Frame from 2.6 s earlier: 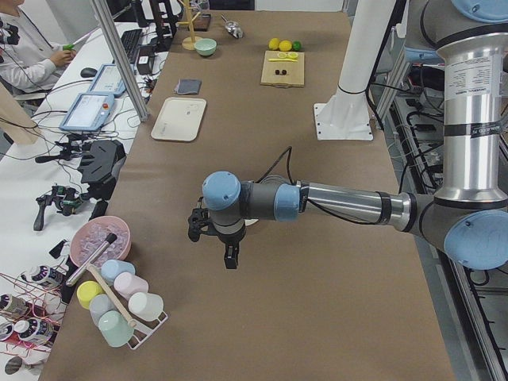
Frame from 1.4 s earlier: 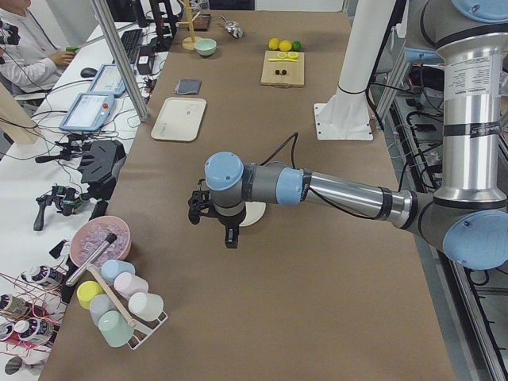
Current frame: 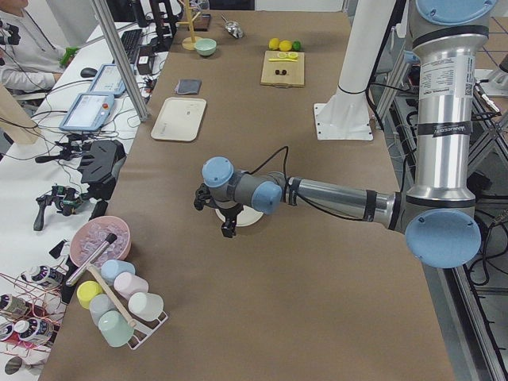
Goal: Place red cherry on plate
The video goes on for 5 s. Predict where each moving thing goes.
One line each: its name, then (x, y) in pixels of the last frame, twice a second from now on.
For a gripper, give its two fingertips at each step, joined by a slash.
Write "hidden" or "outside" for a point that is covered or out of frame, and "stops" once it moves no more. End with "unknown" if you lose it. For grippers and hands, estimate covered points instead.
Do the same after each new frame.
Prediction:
cream round plate: (240, 209) (240, 207) (240, 206) (240, 205) (240, 184) (240, 161) (241, 137) (254, 116) (261, 112) stops
robot's left gripper: (233, 235)/(241, 212) (239, 236)/(245, 215) (243, 237)/(248, 217) (242, 233)/(246, 218) (245, 227)/(245, 226) (242, 209)/(242, 208) (237, 162)/(237, 161) (253, 134)/(253, 133) (264, 130)/(264, 129) (265, 128)/(265, 127) (263, 132)/(263, 131)

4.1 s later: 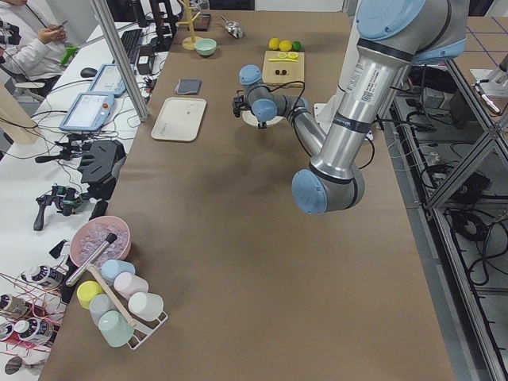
robot's left gripper: (265, 129)/(265, 128) (265, 128)/(265, 128) (263, 133)/(263, 132) (263, 134)/(263, 131) (255, 133)/(254, 119) (232, 140)/(233, 121) (222, 204)/(225, 181) (225, 254)/(228, 227) (237, 268)/(239, 240) (239, 265)/(241, 237) (241, 263)/(243, 235)
robot's right gripper: outside outside outside outside outside outside outside outside (259, 6)/outside (262, 9)/(260, 2) (270, 20)/(269, 13)

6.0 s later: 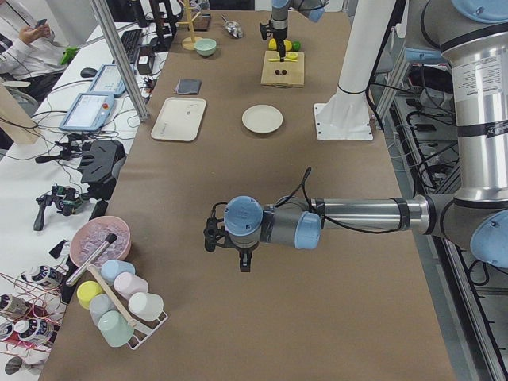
dark red cherry: (277, 72) (277, 72) (277, 72) (278, 72) (274, 64) (266, 49) (258, 35) (253, 31) (254, 39) (253, 58) (252, 78)
dark red cherry: (284, 72) (284, 72) (284, 72) (285, 72) (280, 63) (272, 46) (265, 30) (260, 25) (260, 34) (259, 52) (257, 74)
robot's left gripper: (246, 263)/(248, 235) (245, 263)/(246, 234) (245, 263)/(246, 234) (246, 265)/(247, 236) (245, 264)/(246, 235) (243, 260)/(245, 231) (240, 258)/(242, 229) (221, 242)/(225, 213) (203, 227)/(207, 200) (199, 222)/(204, 196) (200, 221)/(204, 194)
robot's right gripper: (282, 61)/(279, 51) (282, 69)/(279, 59) (283, 75)/(280, 67) (285, 77)/(283, 71) (285, 71)/(285, 69) (279, 56)/(278, 54) (264, 33)/(264, 31) (258, 19)/(258, 17) (259, 33)/(259, 31) (262, 57)/(262, 55) (256, 76)/(256, 73)

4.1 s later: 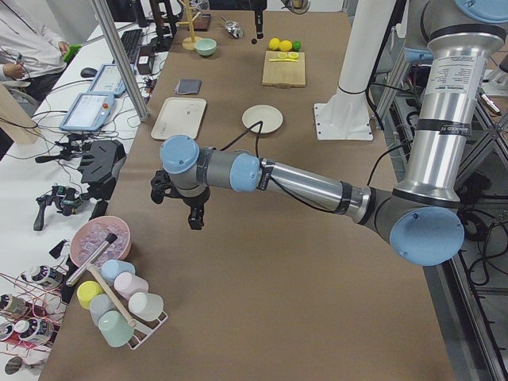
dark red cherry: (254, 41) (253, 63) (252, 81) (252, 93) (252, 104) (252, 112) (253, 116) (258, 117) (262, 119) stops
dark red cherry: (260, 36) (258, 58) (257, 77) (258, 89) (258, 101) (259, 109) (261, 112) (265, 116) (270, 119) stops
robot's left gripper: (201, 225)/(205, 198) (200, 222)/(204, 195) (200, 220)/(204, 194) (203, 221)/(207, 194) (208, 221)/(212, 194) (209, 225)/(212, 198) (207, 224)/(210, 197) (207, 224)/(210, 197) (207, 223)/(210, 196) (212, 217)/(214, 190) (209, 235)/(212, 208)
robot's right gripper: (260, 39)/(259, 37) (261, 62)/(261, 59) (255, 79)/(254, 76) (251, 94)/(251, 91) (256, 107)/(256, 104) (258, 112)/(257, 109) (260, 114)/(259, 112) (264, 118)/(264, 115) (268, 120)/(266, 115) (267, 107)/(264, 95) (262, 73)/(258, 62)

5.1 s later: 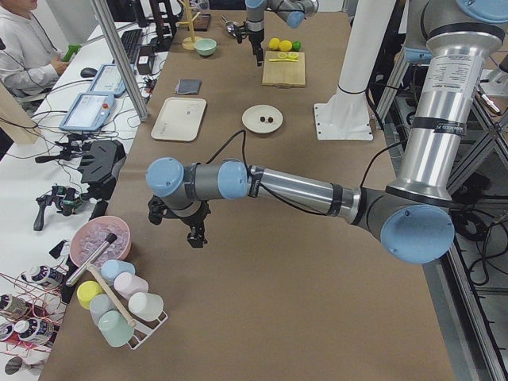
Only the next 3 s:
robot's left gripper: (205, 241)/(208, 214) (185, 265)/(191, 237) (182, 270)/(189, 242) (189, 286)/(197, 256) (209, 306)/(216, 274) (244, 318)/(249, 284) (242, 319)/(247, 285)
robot's right gripper: (260, 66)/(256, 56) (248, 44)/(244, 35) (245, 28)/(241, 21) (252, 13)/(248, 6) (259, 5)/outside (261, 2)/outside outside

